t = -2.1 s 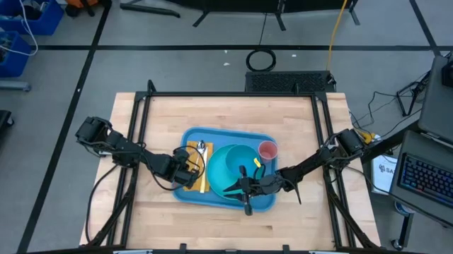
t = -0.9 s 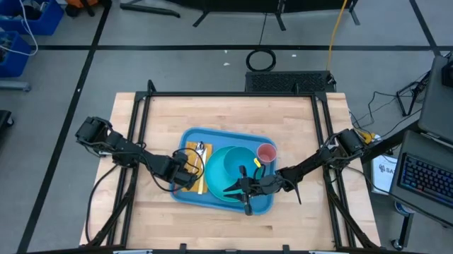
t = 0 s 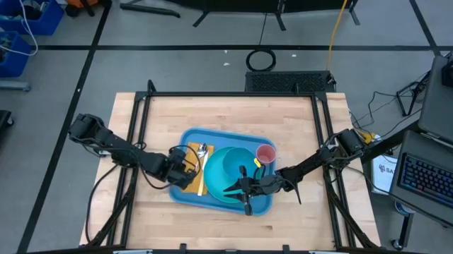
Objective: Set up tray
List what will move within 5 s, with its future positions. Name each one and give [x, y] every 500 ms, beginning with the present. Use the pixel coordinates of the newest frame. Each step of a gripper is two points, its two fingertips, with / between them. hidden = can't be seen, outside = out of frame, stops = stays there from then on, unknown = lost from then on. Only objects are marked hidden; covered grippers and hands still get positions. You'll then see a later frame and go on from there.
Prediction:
robot's left gripper: [183, 166]/[183, 166] [192, 165]/[193, 165] [193, 164]/[194, 164] [195, 164]/[195, 165] [194, 163]/[196, 164] [195, 162]/[197, 163] [198, 163]/[199, 165] [200, 165]/[200, 165] [200, 166]/[200, 166] [200, 164]/[200, 164] [197, 162]/[197, 162]

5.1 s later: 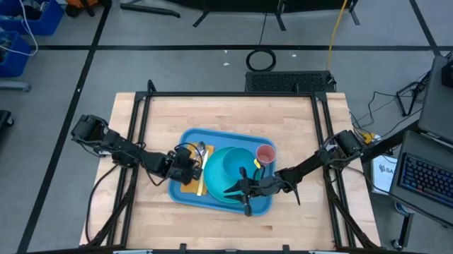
robot's left gripper: [196, 161]/[197, 161] [194, 160]/[194, 161] [192, 159]/[192, 160] [200, 161]/[201, 161] [193, 160]/[194, 160] [188, 159]/[188, 159] stops

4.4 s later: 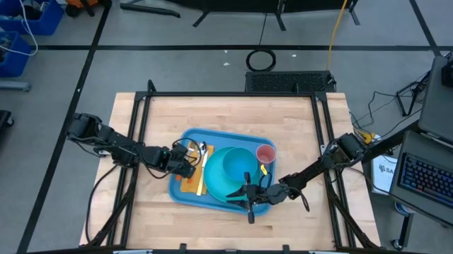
robot's left gripper: [184, 160]/[187, 162] [185, 160]/[187, 161] [186, 160]/[186, 160] [185, 160]/[186, 160] [189, 158]/[189, 158] [193, 161]/[193, 161] [191, 162]/[192, 162] [191, 163]/[192, 163] [192, 161]/[193, 161] [195, 168]/[195, 171] [186, 177]/[185, 180]
robot's right gripper: [226, 201]/[226, 197] [226, 201]/[226, 197] [226, 201]/[226, 197] [226, 201]/[226, 197] [227, 201]/[226, 197] [227, 203]/[227, 199] [227, 203]/[227, 199] [227, 203]/[227, 199] [229, 206]/[228, 202] [230, 205]/[229, 201] [248, 196]/[247, 191]

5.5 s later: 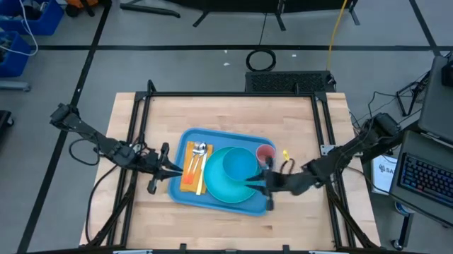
blue bowl: [240, 164] [240, 164] [240, 164] [239, 164] [237, 166] [231, 168] [227, 169] [227, 173] stops
robot's right gripper: [246, 185]/[246, 181] [231, 187]/[231, 183] [232, 182]/[234, 173] [230, 184]/[231, 176] [229, 182]/[230, 176] [225, 187]/[225, 184] [223, 187]/[223, 185] [221, 193]/[221, 191] [221, 193]/[221, 190] [219, 195]/[219, 188] [222, 193]/[221, 186]

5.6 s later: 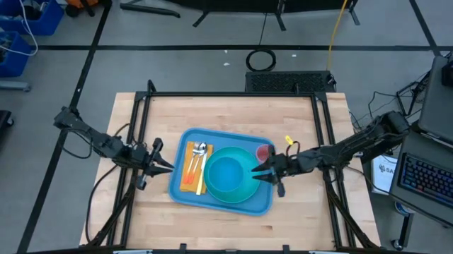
robot's left gripper: [174, 168]/[173, 171] [167, 163]/[166, 166] [162, 156]/[161, 159] [166, 153]/[166, 156] stops
robot's right gripper: [251, 176]/[250, 171] [267, 173]/[266, 168] [284, 164]/[282, 159] [282, 165]/[280, 160] [279, 161]/[278, 157] stops

